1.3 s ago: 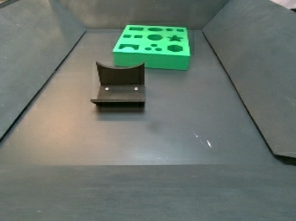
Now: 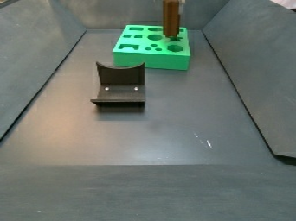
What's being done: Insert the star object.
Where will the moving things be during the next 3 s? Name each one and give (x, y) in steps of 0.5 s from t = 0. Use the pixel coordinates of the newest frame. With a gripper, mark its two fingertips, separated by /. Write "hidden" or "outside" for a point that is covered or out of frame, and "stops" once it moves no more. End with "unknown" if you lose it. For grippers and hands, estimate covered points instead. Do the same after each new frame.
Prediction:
brown star peg: (171, 18) (177, 20) (179, 22) (175, 22) (173, 23) (171, 27) (171, 29)
robot gripper: (166, 10)/(181, 13) (172, 14)/(187, 17) (174, 16)/(188, 19) (169, 15)/(183, 19) (167, 17)/(180, 20) (166, 21)/(180, 24) (165, 23)/(179, 26)

